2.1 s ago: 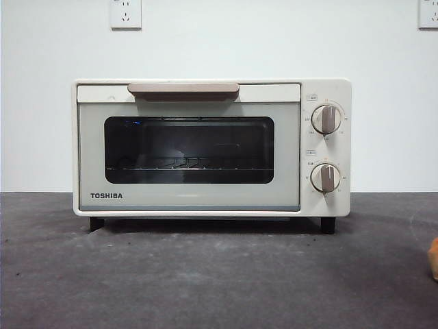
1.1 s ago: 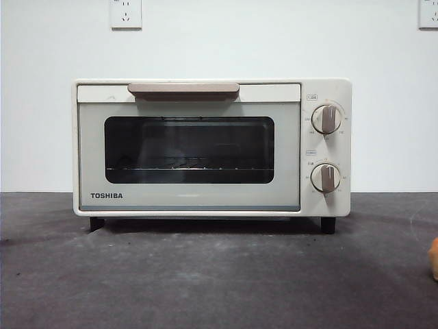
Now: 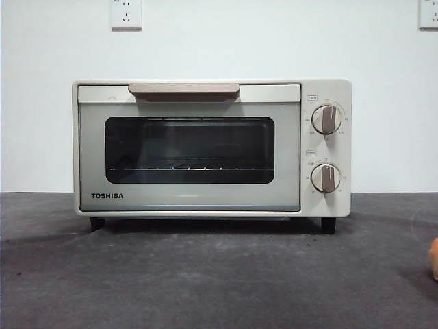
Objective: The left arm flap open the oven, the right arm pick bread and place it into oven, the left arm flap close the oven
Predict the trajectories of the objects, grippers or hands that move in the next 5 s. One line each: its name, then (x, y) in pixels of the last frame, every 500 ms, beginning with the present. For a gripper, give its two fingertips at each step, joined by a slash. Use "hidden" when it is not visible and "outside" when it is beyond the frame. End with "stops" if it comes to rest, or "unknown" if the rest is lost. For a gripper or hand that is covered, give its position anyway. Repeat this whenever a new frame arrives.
golden bread loaf: (435, 259) (435, 259) (435, 259) (435, 259) (435, 259) (435, 259) (435, 259) (433, 252) (429, 194) (427, 119) hidden
left gripper: outside outside outside outside outside outside outside outside outside (107, 27)/(112, 23) (161, 59)/(167, 55)
right gripper: outside outside outside outside outside (430, 181)/(437, 179) (429, 250)/(437, 249) (435, 254)/(437, 258) (435, 196)/(437, 200) (435, 134)/(437, 139) outside

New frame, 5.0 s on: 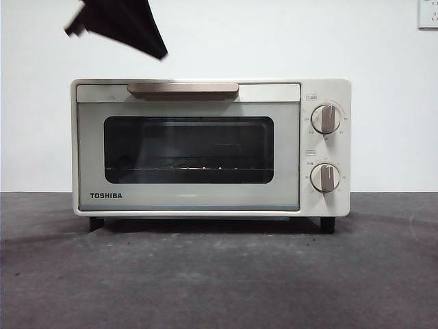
golden bread loaf: hidden hidden hidden hidden hidden hidden hidden (387, 15) (244, 97) (218, 136) (227, 141)
toaster oven door with glass window: (189, 147) (189, 147) (189, 146) (186, 150) (182, 169) (178, 195) (178, 228) stops
left gripper: (161, 58)/(166, 54) (174, 86)/(179, 82) (174, 87)/(179, 83) (169, 103)/(174, 99) (160, 161)/(167, 157) (153, 219)/(160, 215) (150, 217)/(157, 212) (61, 43)/(70, 36) outside outside outside
right gripper: outside outside outside outside outside outside outside outside (203, 96)/(240, 110) (207, 123)/(239, 138) (202, 126)/(243, 153)

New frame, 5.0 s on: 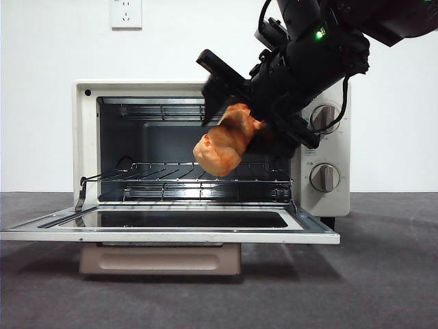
golden bread loaf: (227, 140) (220, 157) (218, 158) (218, 158) (218, 158) (219, 157) (221, 150) (221, 147) (221, 152) stops
toaster oven door with glass window: (178, 228) (178, 228) (178, 228) (178, 228) (178, 228) (178, 225) (179, 190) (186, 147) stops
left gripper: outside outside outside (39, 93)/(47, 88) outside (4, 256)/(8, 252) (39, 205)/(43, 200) (87, 109)/(86, 105) (92, 70)/(92, 66) outside outside
right gripper: (203, 126)/(243, 152) (192, 124)/(243, 162) (205, 45)/(264, 99) outside outside outside outside outside outside outside outside

